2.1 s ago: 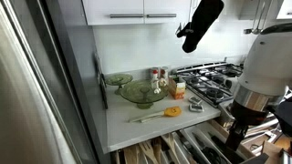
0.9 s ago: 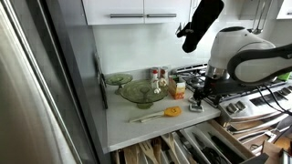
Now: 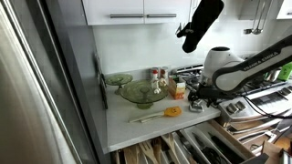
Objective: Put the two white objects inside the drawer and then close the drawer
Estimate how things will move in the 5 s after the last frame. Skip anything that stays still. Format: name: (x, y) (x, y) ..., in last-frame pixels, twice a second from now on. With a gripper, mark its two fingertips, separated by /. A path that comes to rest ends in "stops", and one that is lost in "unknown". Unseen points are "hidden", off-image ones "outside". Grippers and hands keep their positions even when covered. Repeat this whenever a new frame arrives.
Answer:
white digital timer: (196, 108) (196, 108) (196, 107) (196, 107) (193, 107) (190, 106) stops
gripper: (207, 106)/(192, 106) (207, 109)/(192, 108) (204, 109)/(190, 108) (201, 108)/(190, 107) (198, 106)/(192, 105) (202, 106)/(194, 104) (201, 107)/(188, 100) (197, 107)/(185, 100) (198, 110)/(187, 103) (197, 110)/(187, 102) (195, 110)/(187, 104)

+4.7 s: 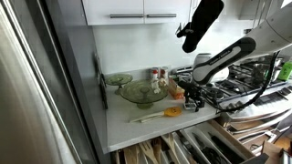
white digital timer: (190, 105) (190, 106) (201, 108) (207, 115) (212, 121) (218, 128) (214, 132) (207, 133) stops
gripper: (197, 111)/(187, 104) (195, 110)/(188, 104) (206, 112)/(196, 109) (218, 118)/(206, 117) (222, 124)/(212, 126) (216, 124)/(209, 129) (217, 126)/(211, 133) (214, 118)/(206, 125) (211, 108)/(202, 113) (208, 102)/(198, 106) (203, 90)/(194, 95)

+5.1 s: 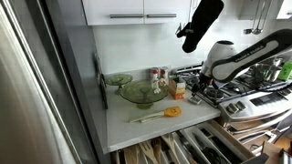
white digital timer: (195, 100) (195, 100) (195, 100) (196, 100) (205, 102) (216, 112) (218, 127) (217, 139) (217, 143) (217, 143) hidden
gripper: (201, 91)/(193, 96) (199, 96)/(192, 101) (199, 98)/(192, 102) (197, 99)/(192, 102) (203, 100)/(197, 103) (216, 111)/(210, 114) (223, 123)/(217, 125) (222, 120)/(213, 123) (220, 119)/(210, 122) (221, 125)/(213, 129) (224, 129)/(222, 137)

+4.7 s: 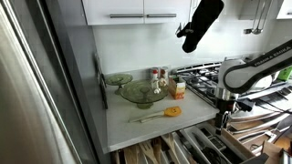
grey utensil drawer: (186, 149) (186, 149) (186, 149) (186, 149) (186, 149) (186, 149) (186, 149) (186, 149) (186, 149) (181, 149) (175, 149)
gripper: (223, 128)/(219, 134) (223, 129)/(222, 137) (215, 136)/(221, 149) (211, 142)/(220, 157) (207, 150)/outside (202, 157)/outside outside outside outside outside (176, 150)/outside

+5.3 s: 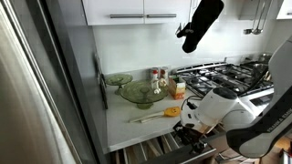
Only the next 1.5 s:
grey utensil drawer: (171, 148) (165, 147) (161, 145) (161, 145)
gripper: (175, 138)/(189, 152) (172, 128)/(185, 144) (184, 132)/(195, 153) (194, 127)/(199, 148)

